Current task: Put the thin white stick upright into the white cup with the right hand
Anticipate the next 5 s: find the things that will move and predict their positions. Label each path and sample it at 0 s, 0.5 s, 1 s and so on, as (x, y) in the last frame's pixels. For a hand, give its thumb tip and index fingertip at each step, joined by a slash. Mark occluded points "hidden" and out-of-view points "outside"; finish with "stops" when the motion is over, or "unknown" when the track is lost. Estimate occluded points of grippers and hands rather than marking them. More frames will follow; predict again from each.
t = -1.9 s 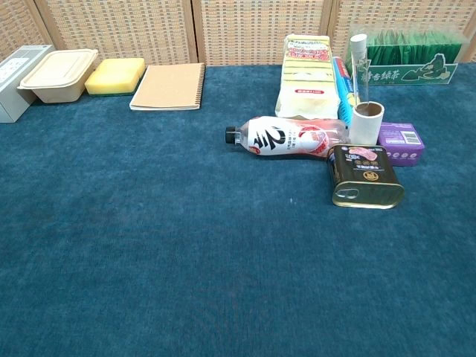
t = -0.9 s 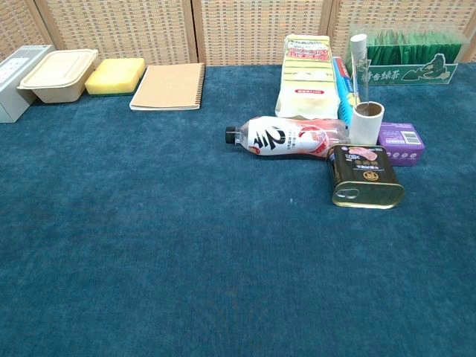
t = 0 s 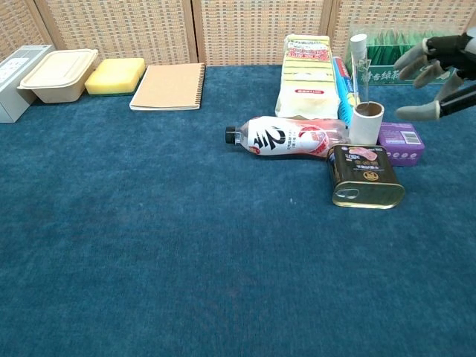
clear test tube with white cap: (361, 92) (361, 92) (361, 92) (361, 92) (361, 92) (361, 92) (361, 93) (361, 94) (364, 97) (370, 99) (365, 95)
right robot hand: (398, 112)/(395, 67) (368, 110)/(366, 69) (355, 105)/(356, 73) (350, 111)/(347, 79) (352, 106)/(348, 75) (360, 102)/(357, 75) (357, 109)/(355, 84) (351, 111)/(352, 88) (352, 111)/(354, 90) (350, 106)/(356, 88) (343, 100)/(355, 83)

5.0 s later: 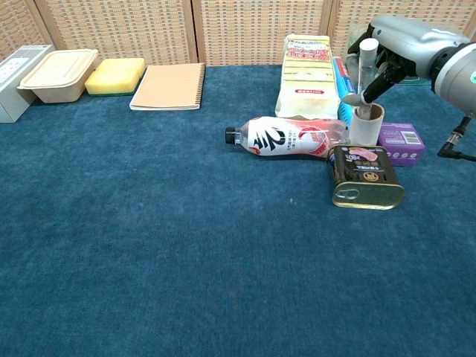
clear test tube with white cap: (365, 95) (358, 86) (358, 66) (360, 46) (368, 32) (406, 17) (448, 12) (464, 16) (470, 78) (472, 96) (468, 90)
right robot hand: (343, 100)/(355, 83) (335, 90)/(348, 73) (333, 73)/(346, 56) (332, 50)/(349, 32) (342, 29)/(359, 11) outside outside outside outside outside outside

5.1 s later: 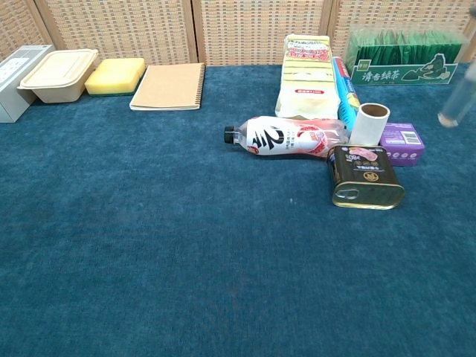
clear test tube with white cap: (467, 88) (421, 22) (397, 18) (390, 30) (392, 42) (393, 57) (387, 70) (379, 84) (382, 83) (378, 85) (364, 86)
right robot hand: outside outside (371, 0)/(388, 0) (366, 10)/(386, 4) (368, 26)/(389, 12) (370, 46)/(389, 34) (363, 76)/(379, 64) (356, 88)/(371, 77) (357, 86)/(372, 75) (360, 86)/(358, 70) (364, 87)/(358, 58)

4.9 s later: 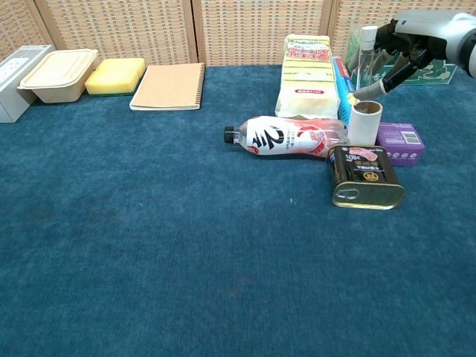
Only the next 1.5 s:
right robot hand: (356, 94)/(349, 70) (389, 65)/(383, 25) (468, 73)/(454, 20) outside

